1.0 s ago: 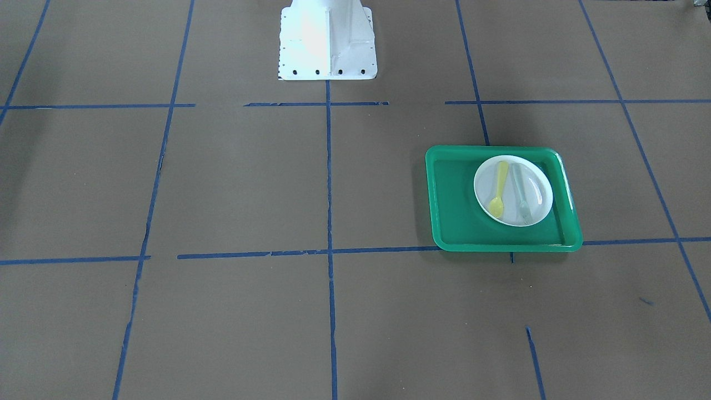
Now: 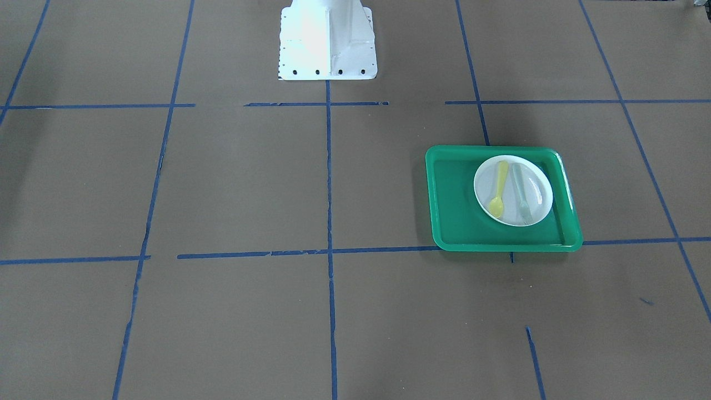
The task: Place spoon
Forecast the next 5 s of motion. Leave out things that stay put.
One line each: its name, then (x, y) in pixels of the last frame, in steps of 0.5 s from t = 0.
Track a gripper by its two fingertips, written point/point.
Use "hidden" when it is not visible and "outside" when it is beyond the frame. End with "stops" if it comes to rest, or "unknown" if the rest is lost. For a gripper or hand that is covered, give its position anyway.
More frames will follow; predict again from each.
yellow plastic spoon: (499, 191) (499, 191) (499, 191) (499, 191) (499, 191) (498, 191) (492, 191) (487, 190) (478, 192) (460, 200) (455, 202)
robot's left gripper: outside (642, 192)/(602, 182) (556, 198)/(521, 187) (520, 191)/(496, 182) (510, 192)/(488, 183) (506, 195)/(484, 187) (498, 192)/(492, 190) (500, 189)/(495, 188) (481, 191)/(474, 191) (460, 200)/(454, 200) (461, 203)/(450, 202)

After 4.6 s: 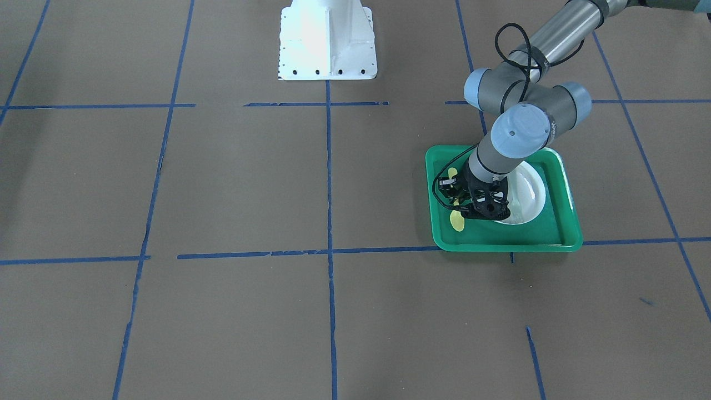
robot's left gripper: (458, 201)/(452, 201) (468, 205)/(450, 204) (547, 220)/(512, 219) (706, 203)/(666, 199) outside outside outside outside outside outside outside

